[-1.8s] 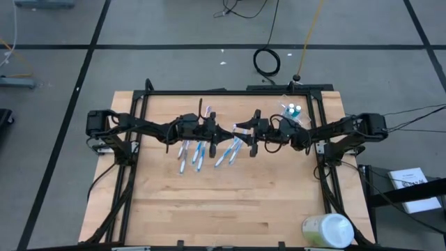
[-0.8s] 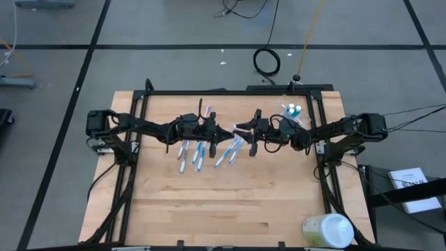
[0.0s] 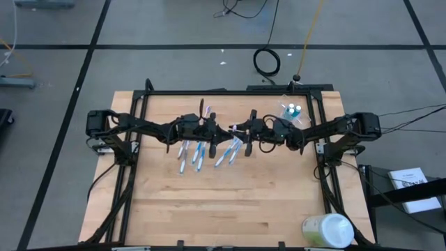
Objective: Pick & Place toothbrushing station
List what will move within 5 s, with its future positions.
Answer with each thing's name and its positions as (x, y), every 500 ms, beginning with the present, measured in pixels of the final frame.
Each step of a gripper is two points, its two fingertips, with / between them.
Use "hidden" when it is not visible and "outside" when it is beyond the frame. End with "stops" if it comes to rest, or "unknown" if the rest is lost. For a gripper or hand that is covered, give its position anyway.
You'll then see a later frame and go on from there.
purple and white toothbrush: (233, 135) (233, 135) (233, 135) (233, 134) (233, 134) (237, 127) (256, 105) (282, 93) (291, 92) (293, 96) (294, 103)
robot's right gripper: (229, 130)/(229, 127) (229, 130)/(229, 127) (229, 130)/(229, 128) (231, 131)/(231, 128) (231, 130)/(231, 129) (232, 125)/(232, 124) (249, 103)/(250, 103) (282, 87)/(283, 87) (284, 87)/(285, 87) (285, 90)/(286, 90) (287, 106)/(288, 105)

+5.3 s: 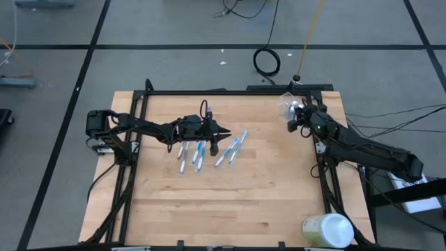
purple and white toothbrush: (295, 107) (294, 105) (291, 100) (293, 92) (293, 90) (290, 92) (289, 93) stops
robot's left gripper: (231, 132)/(231, 135) (231, 132)/(231, 135) (231, 131)/(231, 134) (231, 128)/(232, 132) (231, 124)/(231, 127) (230, 124)/(231, 128) (230, 124)/(231, 128) (230, 124)/(231, 127) (230, 125)/(231, 128) (219, 121)/(222, 125) (202, 114)/(209, 119)
robot's right gripper: (295, 107)/(295, 107) (299, 108)/(300, 108) (292, 95)/(292, 95) (301, 80)/(301, 80) (293, 82)/(293, 82) (291, 89)/(292, 88) (291, 92)/(292, 92) (287, 91)/(293, 90) (281, 88)/(288, 85) (264, 123)/(265, 115) (264, 127)/(265, 118)

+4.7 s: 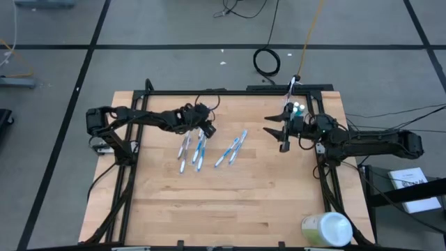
purple and white toothbrush: (203, 122) (203, 122) (202, 121) (203, 121) (212, 115) (228, 107) (238, 111) (242, 117) (245, 123) (246, 116) (246, 117)
robot's left gripper: (206, 115)/(211, 120) (201, 117)/(208, 121) (196, 123)/(203, 127) (200, 124)/(201, 125) (207, 117)/(207, 118) (233, 107)/(233, 107) (242, 114)/(242, 114) (243, 118)/(243, 118) (246, 122)/(246, 123) (247, 116)/(247, 117) (247, 116)/(247, 117)
robot's right gripper: (264, 127)/(265, 118) (264, 126)/(265, 118) (262, 126)/(263, 117) (262, 121)/(264, 113) (260, 118)/(263, 110) (260, 114)/(264, 108) (255, 117)/(259, 110) (249, 118)/(252, 112) stops

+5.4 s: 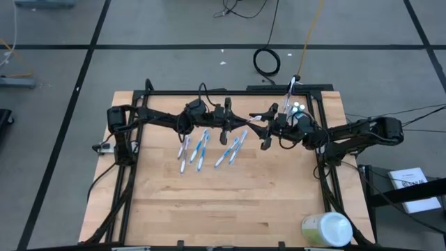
purple and white toothbrush: (247, 122) (248, 123) (248, 123) (250, 121) (261, 110) (279, 96) (288, 89) (290, 89) (290, 91) stops
robot's left gripper: (248, 122)/(248, 123) (249, 123)/(249, 124) (249, 124)/(249, 124) (249, 120)/(249, 122) (247, 110)/(248, 117) stops
robot's right gripper: (248, 122)/(249, 115) (248, 124)/(249, 119) (249, 123)/(249, 120) (249, 119)/(249, 118) (256, 105)/(257, 105) (281, 87)/(281, 87) (285, 82)/(286, 81) (292, 83)/(292, 83) (290, 87)/(291, 86) (289, 89)/(289, 89) (288, 91)/(290, 91)

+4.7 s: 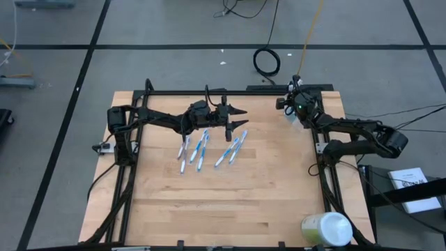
purple and white toothbrush: (184, 142) (184, 142) (184, 142) (184, 142) (184, 142) (184, 142) (184, 142) (183, 142) (177, 139) stops
robot's left gripper: (247, 113)/(248, 120) (247, 113)/(248, 120) (247, 113)/(248, 120) (247, 113)/(248, 121) (247, 113)/(248, 121) (241, 118)/(242, 125) (203, 130)/(205, 136) (180, 132)/(185, 137) (171, 130)/(176, 133) (168, 128)/(173, 131) (171, 133)/(176, 136)
robot's right gripper: (289, 90)/(289, 90) (288, 91)/(291, 91) (283, 85)/(288, 84) (257, 107)/(259, 103) (254, 134)/(253, 129) stops

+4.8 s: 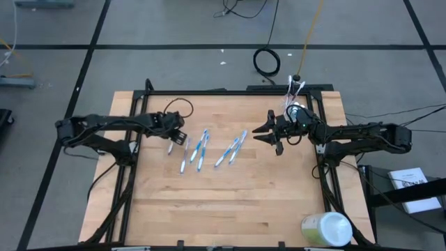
purple and white toothbrush: (174, 138) (174, 138) (175, 137) (193, 127) (216, 125) (232, 131) (233, 132) (235, 133) stops
robot's left gripper: (171, 132)/(177, 135) (172, 136)/(177, 139) (175, 138)/(175, 138) (194, 122)/(194, 123) (221, 126)/(221, 126) (235, 133)/(235, 134) stops
robot's right gripper: (253, 136)/(252, 132) (253, 136)/(252, 132) (253, 136)/(252, 132) (253, 136)/(252, 131) (252, 133)/(251, 128) (246, 131)/(246, 124) (237, 135)/(237, 127) (235, 134)/(234, 127) (240, 132)/(240, 127) (241, 132)/(240, 128) (241, 131)/(241, 130)

